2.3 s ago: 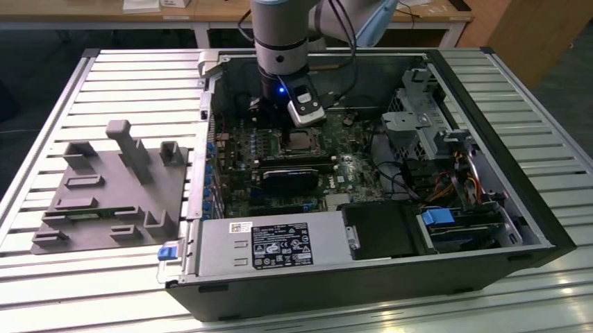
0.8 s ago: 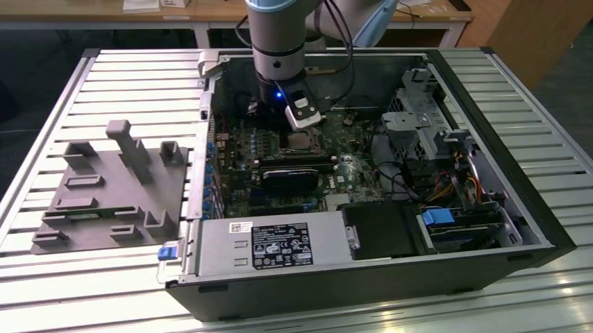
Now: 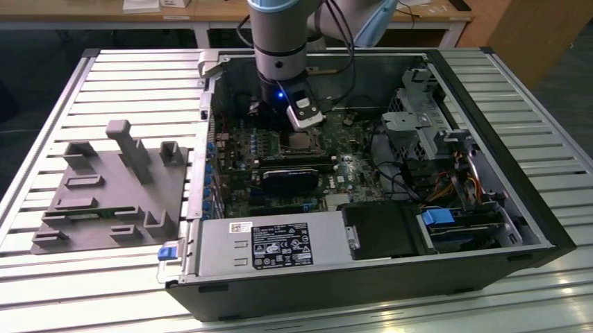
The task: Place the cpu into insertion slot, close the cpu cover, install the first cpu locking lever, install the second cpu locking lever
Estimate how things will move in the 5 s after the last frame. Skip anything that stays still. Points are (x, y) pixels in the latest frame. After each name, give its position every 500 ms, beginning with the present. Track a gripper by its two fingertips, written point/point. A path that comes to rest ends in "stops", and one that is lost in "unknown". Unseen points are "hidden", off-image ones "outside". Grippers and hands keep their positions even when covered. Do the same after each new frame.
gripper: (287, 142)/(287, 142) (288, 142)/(288, 142) (289, 142)/(289, 142) (289, 140)/(289, 140) (289, 139)/(289, 139) (293, 139)/(293, 139) (300, 139)/(299, 139) (301, 138)/(301, 138) (301, 134)/(301, 134) (302, 129)/(302, 129) (302, 127)/(302, 127)

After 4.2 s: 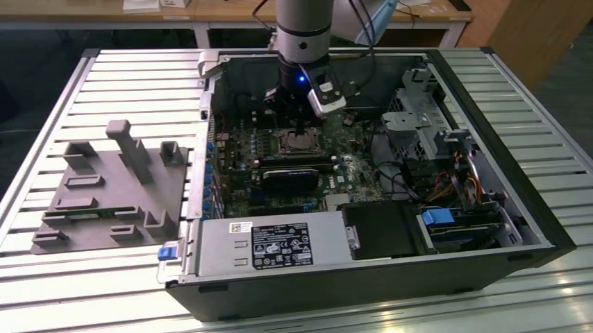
gripper: (301, 132)/(301, 132) (302, 127)/(302, 127) (302, 127)/(302, 127) (302, 127)/(302, 127) (302, 127)/(302, 127) (299, 127)/(299, 127) (294, 127)/(294, 127) (290, 127)/(290, 127) (289, 127)/(289, 127) (290, 124)/(290, 124) (290, 122)/(290, 122)

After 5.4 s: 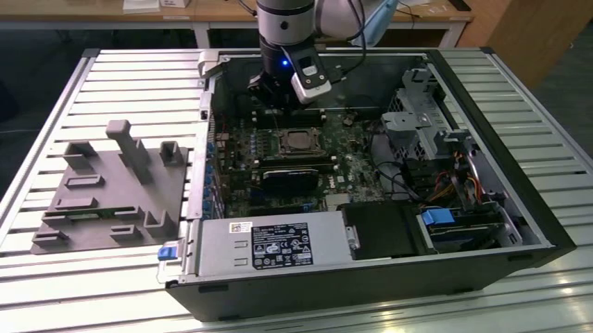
gripper: (288, 122)/(288, 122) (281, 122)/(281, 122) (275, 122)/(275, 122) (270, 120)/(270, 120) (267, 114)/(267, 114) (265, 110)/(265, 110) (265, 110)/(265, 110) (268, 110)/(268, 110) (269, 109)/(269, 109) (270, 110)/(270, 110) (274, 109)/(274, 109)

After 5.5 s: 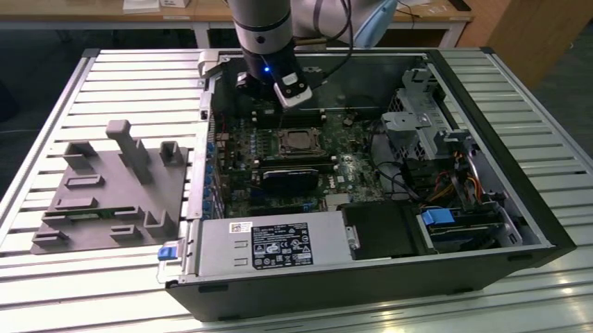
second metal CPU locking lever: (282, 117) (295, 122) stops
gripper: (281, 109)/(281, 109) (287, 110)/(287, 110) (296, 110)/(296, 110) (299, 110)/(299, 110) (300, 110)/(300, 110) (302, 111)/(302, 111) (303, 113)/(303, 113) stops

